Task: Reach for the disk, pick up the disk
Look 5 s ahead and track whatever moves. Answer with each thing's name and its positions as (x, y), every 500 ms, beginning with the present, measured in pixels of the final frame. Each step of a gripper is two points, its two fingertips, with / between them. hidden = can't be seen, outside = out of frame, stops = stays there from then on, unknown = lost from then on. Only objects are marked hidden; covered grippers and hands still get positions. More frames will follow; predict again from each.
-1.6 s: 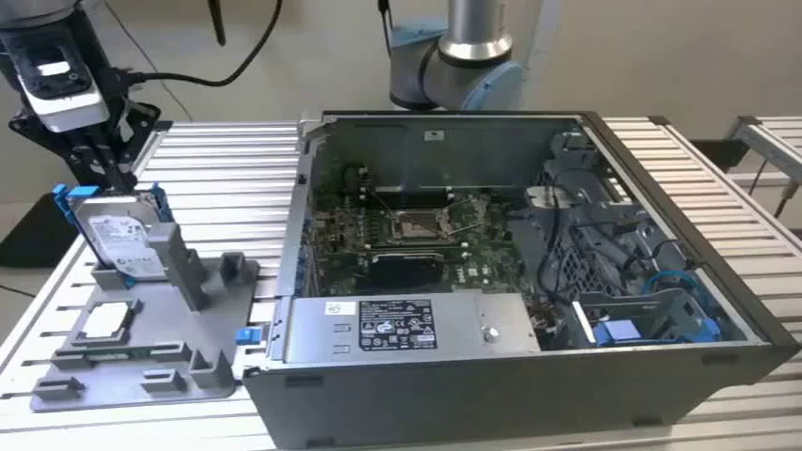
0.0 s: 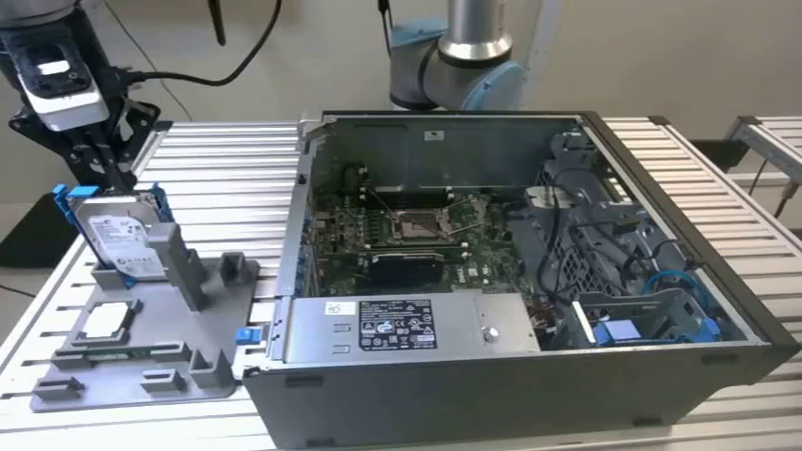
gripper: (142, 199)/(142, 199) (130, 195)/(130, 195) (110, 194)/(110, 194) (100, 189)/(100, 189) (100, 183)/(100, 183) (99, 184)/(99, 184) (96, 188)/(96, 188) stops

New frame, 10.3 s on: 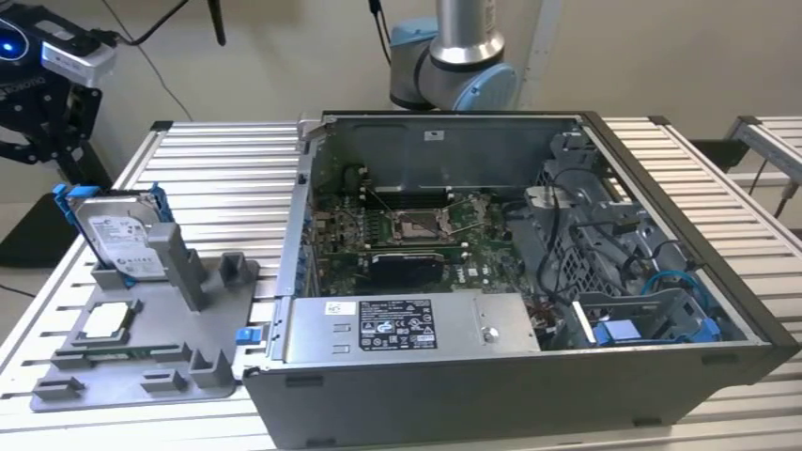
gripper: (87, 192)/(87, 192) (87, 193)/(87, 193) (87, 193)/(87, 193) (87, 193)/(87, 193) (86, 193)/(86, 193) (86, 193)/(86, 193) (87, 194)/(87, 194) (88, 194)/(88, 194) (88, 194)/(88, 194) (96, 161)/(68, 213) (96, 161)/(68, 213)

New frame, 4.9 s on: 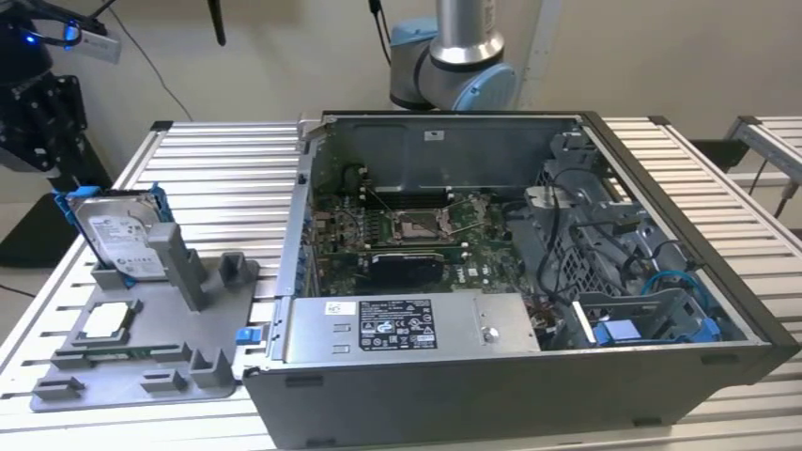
gripper: (96, 161)/(68, 213) (96, 161)/(68, 213) (96, 161)/(68, 213) (98, 166)/(71, 218) (101, 170)/(75, 223) (103, 176)/(80, 228) (104, 181)/(85, 233) (106, 187)/(90, 239) (110, 192)/(94, 243) (113, 197)/(98, 248) (116, 202)/(101, 253)

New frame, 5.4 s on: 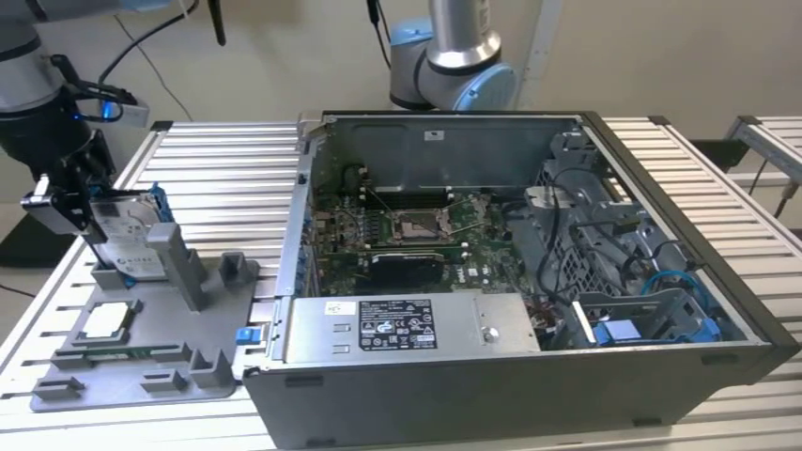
gripper: (118, 206)/(104, 257) (120, 210)/(106, 261) (121, 212)/(107, 263) (121, 211)/(108, 263) (119, 242)/(119, 242) stops

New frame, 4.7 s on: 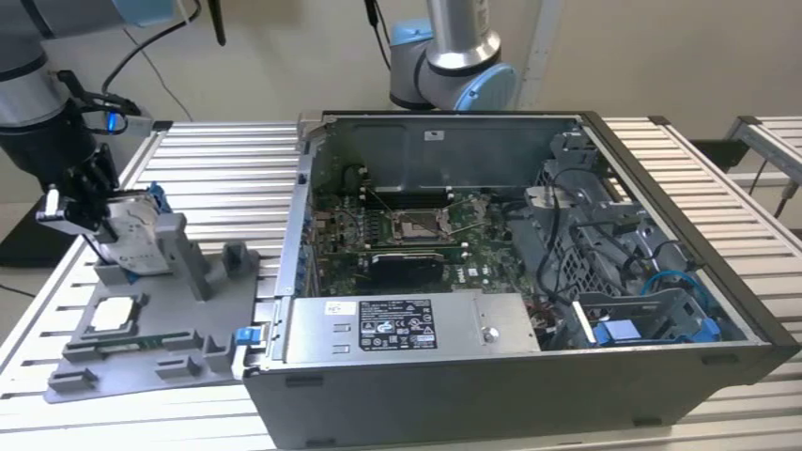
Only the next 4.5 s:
hard disk in blue caddy: (127, 231) (127, 231) (127, 231) (127, 231) (127, 229) (127, 227) (123, 220) (119, 214) (115, 207) (111, 201)
gripper: (119, 241)/(119, 241) (120, 239)/(120, 239) (120, 239)/(120, 239) (119, 239)/(119, 239) (119, 238)/(119, 238) (118, 236)/(118, 236) (116, 233)/(116, 233) (111, 227)/(111, 227) (106, 218)/(106, 218) (101, 209)/(101, 209)

